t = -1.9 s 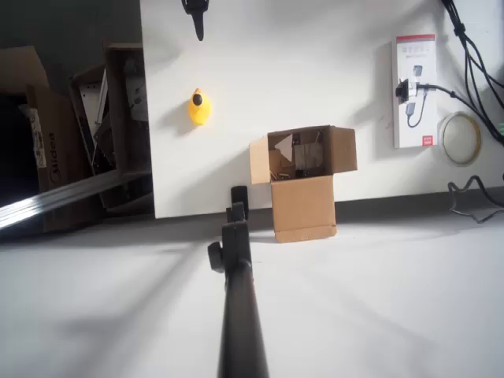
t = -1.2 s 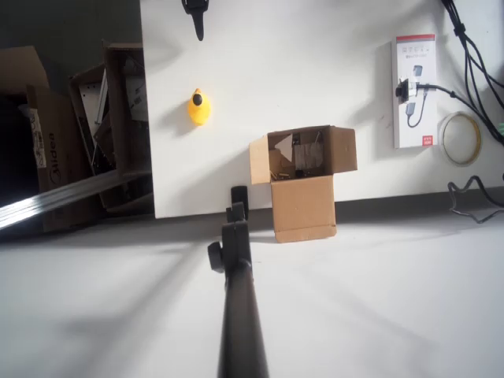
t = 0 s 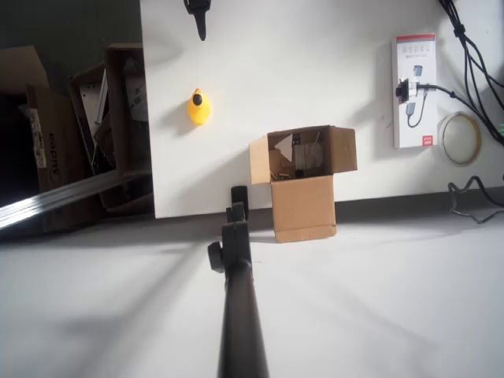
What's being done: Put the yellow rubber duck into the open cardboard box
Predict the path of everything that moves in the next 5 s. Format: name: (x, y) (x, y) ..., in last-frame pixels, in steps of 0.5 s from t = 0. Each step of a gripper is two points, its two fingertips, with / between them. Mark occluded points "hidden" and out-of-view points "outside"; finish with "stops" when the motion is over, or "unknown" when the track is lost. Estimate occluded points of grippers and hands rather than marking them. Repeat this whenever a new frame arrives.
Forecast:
black robot gripper: (203, 40)/(203, 39) (204, 41)/(204, 39) (191, 39)/(191, 38) (190, 54)/(190, 52) (194, 78)/(193, 71) (198, 102)/(197, 90) (200, 109)/(198, 96) (201, 112)/(199, 98) (200, 111)/(199, 98) (199, 109)/(198, 98) (198, 106)/(198, 98)

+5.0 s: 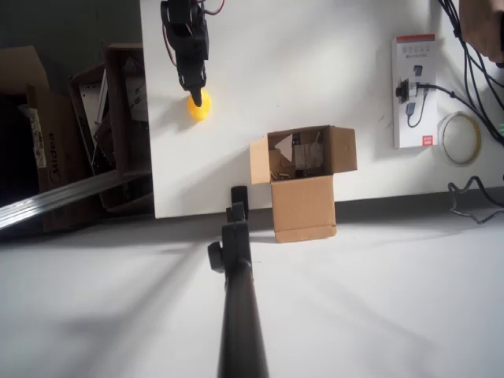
yellow rubber duck: (199, 103) (198, 101) (205, 102) (228, 107) (261, 113) (279, 120) (289, 129) (292, 135) (286, 152) (279, 155) (279, 152)
black robot gripper: (198, 106)/(198, 98) (198, 104)/(198, 96) (205, 103)/(204, 96) (228, 106)/(226, 99) (262, 112)/(259, 106) (280, 119)/(276, 113) (290, 127)/(286, 121) (294, 133)/(289, 127) (297, 141)/(288, 130) (296, 141)/(287, 129) (285, 128)/(284, 126)

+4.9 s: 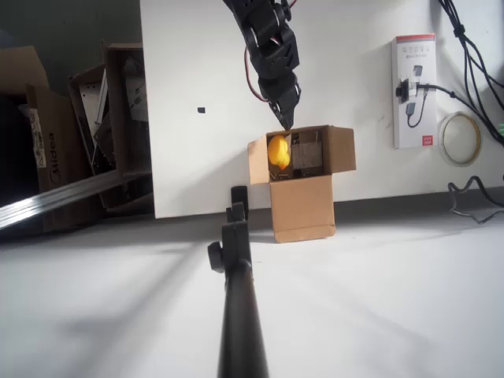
black robot gripper: (288, 130)/(287, 128) (274, 118)/(273, 117) (236, 101)/(235, 99) (191, 57)/(191, 55) (173, 25)/(173, 23) (175, 24)/(175, 23) (182, 31)/(182, 30) (190, 38)/(190, 37) (197, 43)/(197, 42) stops

